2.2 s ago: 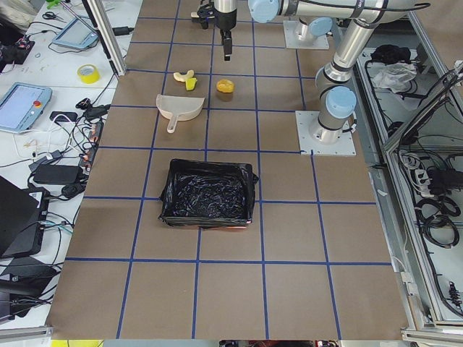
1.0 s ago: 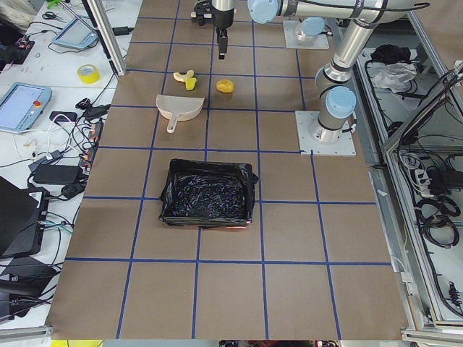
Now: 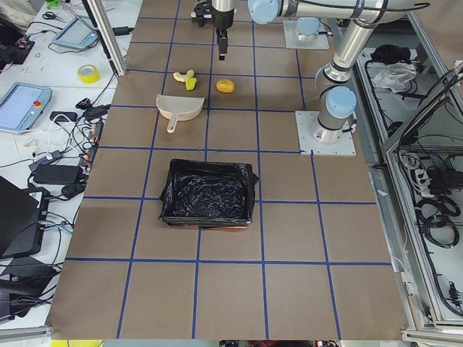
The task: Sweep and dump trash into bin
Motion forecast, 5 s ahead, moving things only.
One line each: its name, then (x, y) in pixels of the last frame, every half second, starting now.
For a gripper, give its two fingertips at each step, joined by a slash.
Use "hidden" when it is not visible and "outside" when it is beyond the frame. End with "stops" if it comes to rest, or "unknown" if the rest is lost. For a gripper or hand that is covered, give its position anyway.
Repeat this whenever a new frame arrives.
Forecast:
beige hand brush: (210, 15) (210, 15) (210, 15) (210, 15) (210, 15) (210, 15) (209, 14) (208, 13) (205, 16) (201, 23) (201, 36)
robot's left gripper: (221, 60)/(219, 45) (219, 62)/(218, 48) (215, 64)/(215, 50) (208, 67)/(212, 53) (195, 84)/(208, 73) (177, 107)/(196, 104) (166, 117)/(185, 119) (166, 121)/(185, 123) (172, 125)/(179, 125) stops
robot's right gripper: outside (223, 11)/(223, 2) (225, 17)/(225, 9) (226, 17)/(226, 9) (226, 17)/(226, 11) (227, 17)/(227, 14) (228, 18)/(228, 15) (227, 16)/(227, 14) (224, 15)/(224, 12) (221, 24)/(221, 21) (220, 38)/(220, 36)

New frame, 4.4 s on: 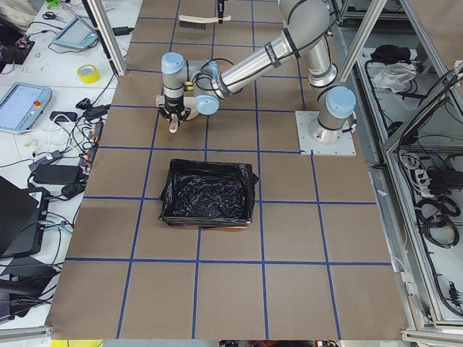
beige dustpan: (179, 109) (180, 109) (181, 109) (182, 108) (182, 108) (182, 107) (182, 107) (183, 106) (192, 106) (210, 107) (228, 108)
beige hand brush: (201, 21) (201, 34) (200, 48) (199, 60) (198, 70) (196, 80) (198, 82) (204, 77) (219, 63) (229, 66) (239, 70)
yellow sponge piece: (191, 84) (191, 84) (191, 84) (191, 85) (190, 90) (190, 95) (188, 102) (188, 106) (194, 106) (212, 107) (230, 108)
robot's left gripper: (172, 124)/(179, 125) (173, 124)/(180, 125) (175, 124)/(182, 125) (176, 124)/(183, 125) (177, 123)/(184, 123) (177, 122)/(184, 123) (177, 122)/(184, 122) (176, 121)/(183, 121) (183, 120)/(190, 120) (208, 122)/(215, 122) (223, 123)/(229, 124)
robot's right gripper: (221, 22)/(221, 19) (219, 36)/(220, 34) (219, 53)/(219, 50) (217, 62)/(218, 59) (216, 72)/(217, 69) (216, 86)/(217, 83) (218, 95)/(219, 92) (220, 86)/(222, 84) (237, 65)/(239, 62) (259, 62)/(260, 58) (261, 72)/(262, 69)

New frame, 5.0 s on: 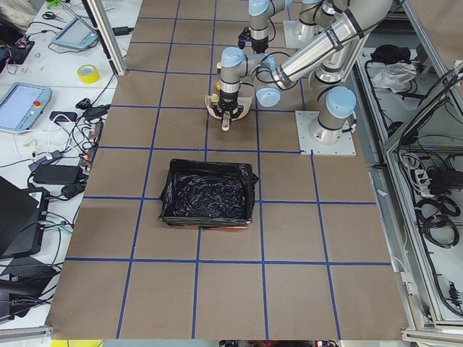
beige dustpan: (228, 108) (227, 108) (227, 108) (225, 109) (223, 109) (221, 109) (215, 108) (208, 119) (211, 159) (214, 195) (218, 206)
beige hand brush: (239, 69) (236, 76) (233, 83) (230, 83) (228, 78) (226, 72) (220, 60) (210, 42) (204, 25) (200, 11) (200, 12)
pale curved melon slice: (219, 99) (218, 102) (217, 104) (216, 106) (213, 107) (211, 107) (204, 107) (196, 119) (197, 159) (198, 194) (200, 197)
yellow sponge piece: (230, 108) (229, 109) (228, 111) (226, 112) (224, 113) (222, 114) (216, 113) (210, 125) (213, 162) (216, 195) (220, 201)
orange bread roll: (225, 86) (221, 90) (218, 94) (215, 96) (212, 97) (209, 98) (201, 98) (193, 109) (194, 148) (195, 183) (207, 194)
robot's left gripper: (223, 123)/(229, 124) (223, 123)/(230, 124) (222, 123)/(229, 124) (221, 123)/(227, 124) (219, 123)/(226, 124) (218, 122)/(225, 123) (214, 126)/(221, 126) (204, 129)/(212, 129) (216, 170)/(225, 168) (219, 215)/(229, 213) (212, 218)/(223, 217)
robot's right gripper: (261, 72)/(262, 68) (257, 81)/(258, 78) (252, 89)/(252, 86) (256, 95)/(257, 92) (260, 97)/(261, 94) (255, 88)/(256, 85) (242, 63)/(242, 59) (222, 31)/(222, 28) (215, 12)/(215, 9) stops

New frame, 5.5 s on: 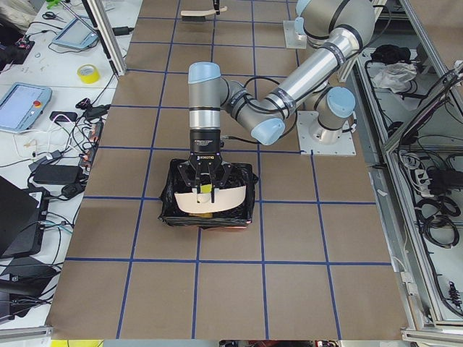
beige dustpan: (210, 200) (205, 199) (181, 169) (155, 136) (148, 107) (162, 101) (171, 105) (178, 108) stops
yellow sponge piece: (206, 190) (207, 211) stops
robot's left gripper: (202, 205)/(213, 204) (178, 195)/(189, 197) (152, 164)/(161, 167) (118, 114)/(125, 121) (133, 109)/(141, 115) (154, 115)/(162, 117) (166, 120)/(173, 121) (169, 124)/(176, 125) (165, 114)/(181, 116) (173, 85)/(193, 84) (199, 69)/(212, 59)
robot's right gripper: (218, 15)/(218, 13) (219, 16)/(219, 14) (219, 17)/(219, 14) (219, 18)/(219, 15) (219, 18)/(219, 14) (219, 18)/(219, 14) (221, 19)/(221, 14) (221, 19)/(221, 15) (221, 19)/(221, 15) (217, 10)/(218, 6) outside

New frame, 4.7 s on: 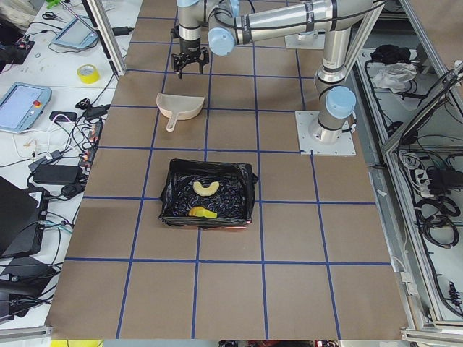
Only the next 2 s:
robot's left gripper: (182, 78)/(201, 72) (212, 64)/(220, 51) (222, 53)/(225, 37) (217, 54)/(220, 40) (217, 55)/(219, 41)
robot's right gripper: (215, 3)/outside outside outside outside outside

